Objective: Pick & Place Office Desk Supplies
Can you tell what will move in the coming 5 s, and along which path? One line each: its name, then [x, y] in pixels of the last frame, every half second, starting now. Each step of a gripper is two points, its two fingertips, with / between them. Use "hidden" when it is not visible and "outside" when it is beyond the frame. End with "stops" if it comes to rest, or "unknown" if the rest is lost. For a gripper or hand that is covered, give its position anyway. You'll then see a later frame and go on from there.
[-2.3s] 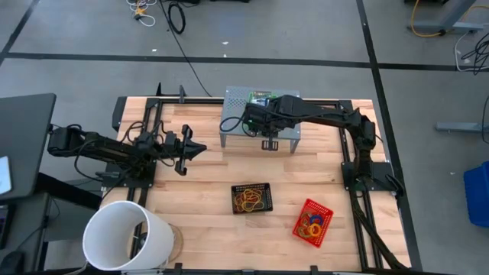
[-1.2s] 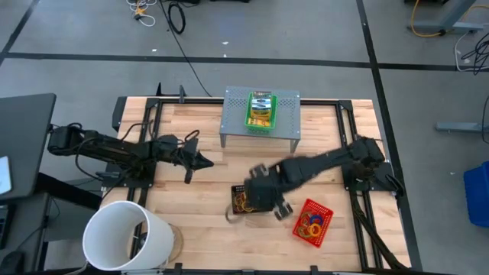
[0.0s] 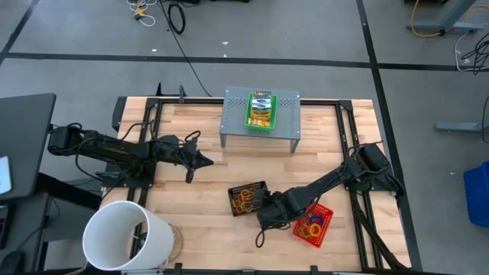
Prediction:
black basket with rubber bands: [248, 199] [247, 199] [247, 198] [252, 192] [265, 184] [280, 171] [286, 162] [281, 159] [259, 161] [242, 149] [240, 154]
robot's right gripper: [272, 198]/[265, 196] [269, 198]/[261, 197] [267, 196]/[263, 196] [267, 197]/[266, 197] [271, 202]/[271, 202] [291, 190]/[291, 190] [287, 178]/[287, 178] [287, 175]/[287, 175] [274, 179]/[274, 179] [252, 164]/[252, 164] [255, 169]/[255, 169]

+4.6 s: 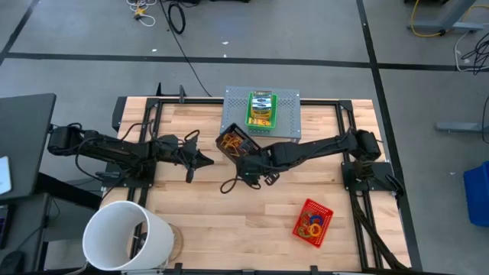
black basket with rubber bands: [239, 145] [241, 157] [242, 168] [243, 174] [243, 177] [243, 179] [242, 181] [239, 182] [237, 182] stops
robot's left gripper: [215, 163]/[215, 163] [214, 171]/[214, 171] [216, 169]/[214, 173] [218, 163]/[214, 177] [217, 168]/[210, 174] [223, 166]/[215, 170] [223, 176]/[213, 177] [227, 181]/[219, 181] [224, 178]/[224, 178] stops
robot's right gripper: [250, 161]/[250, 161] [259, 171]/[259, 171] [261, 181]/[261, 181] [261, 180]/[261, 180] [261, 179]/[261, 179] [261, 183]/[261, 183] [260, 185]/[260, 185] [258, 185]/[258, 185] [256, 185]/[256, 185] [262, 188]/[253, 184] [268, 193]/[258, 188]

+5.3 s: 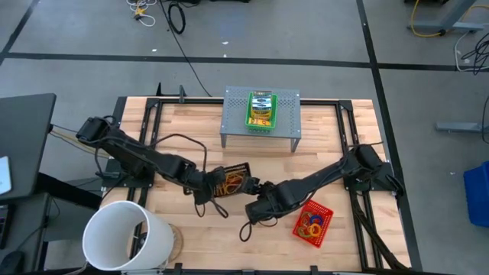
black basket with rubber bands: [231, 180] [231, 166] [228, 154] [224, 142] [225, 131] [228, 124] [231, 116] [237, 113] stops
robot's left gripper: [217, 183]/[217, 183] [218, 174]/[218, 174] [220, 166]/[220, 166] [217, 157]/[217, 157] [220, 144]/[220, 144] [221, 138]/[221, 138] [223, 135]/[222, 135] [228, 131]/[228, 131] [228, 127]/[228, 129] [234, 118]/[232, 127] [243, 115]/[240, 126]
robot's right gripper: [261, 186]/[251, 182] [263, 186]/[254, 180] [266, 198]/[260, 191] [270, 202]/[264, 194] [274, 208]/[268, 200] [275, 212]/[269, 203] [276, 213]/[270, 204] [277, 215]/[271, 206] stops

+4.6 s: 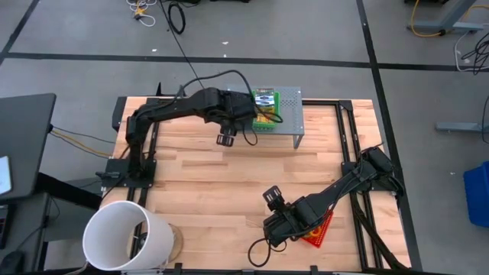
robot's left gripper: [236, 117]/[234, 127] [243, 117]/[241, 128] [255, 158]/[247, 168] [241, 211]/[225, 216] [280, 196]/[266, 212] [310, 200]/[297, 215] [311, 214]/[298, 223] [280, 171]/[268, 184] [285, 143]/[278, 151] [249, 151]/[244, 159] [246, 156]/[245, 163]
robot's right gripper: [277, 216]/[272, 207] [279, 220]/[274, 210] [298, 244]/[295, 233] [294, 258]/[291, 246] [290, 259]/[286, 247] [295, 264]/[291, 251] [300, 269]/[297, 257] [300, 269]/[296, 256] [300, 268]/[297, 256] [297, 261]/[294, 249] [296, 259]/[293, 246]

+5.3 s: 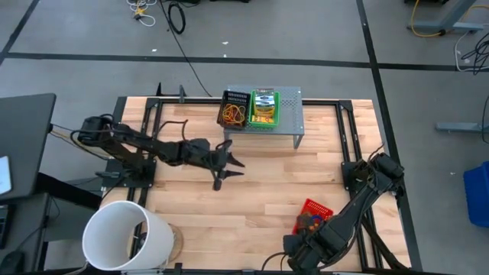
red basket with colored rings: [313, 222] [315, 220] [316, 217] [318, 214] [310, 208] [315, 183] [305, 167] [301, 143] [302, 124] [297, 117] [294, 111]
robot's left gripper: [245, 167]/[244, 174] [245, 179]/[243, 186] [245, 182]/[243, 189] stops
robot's right gripper: [301, 256]/[300, 244] [303, 252]/[305, 241] [306, 243]/[308, 232] [308, 234]/[310, 224] [306, 229]/[306, 228] [308, 200]/[308, 200] [303, 187]/[303, 187] [296, 162]/[296, 162] [301, 144]/[301, 144] [295, 137]/[295, 136] [295, 132]/[295, 131]

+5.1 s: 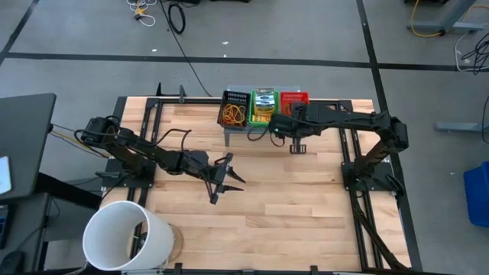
robot's left gripper: [246, 183]/[244, 190] [246, 182]/[244, 190] [245, 160]/[246, 167] [243, 146]/[243, 146] [218, 135]/[218, 135] [212, 125]/[212, 125] [222, 128]/[222, 128] [229, 130]/[229, 130] [243, 149]/[242, 149] [208, 166]/[208, 166] [202, 187]/[202, 187]
robot's right gripper: [294, 130]/[294, 129] [291, 127]/[292, 120] [287, 126]/[288, 119] [285, 155]/[285, 155] [291, 171]/[291, 171] [294, 180]/[294, 180] [294, 181]/[294, 181] [292, 182]/[292, 182] [272, 191]/[272, 191] [307, 212]/[307, 212] [302, 231]/[302, 231]

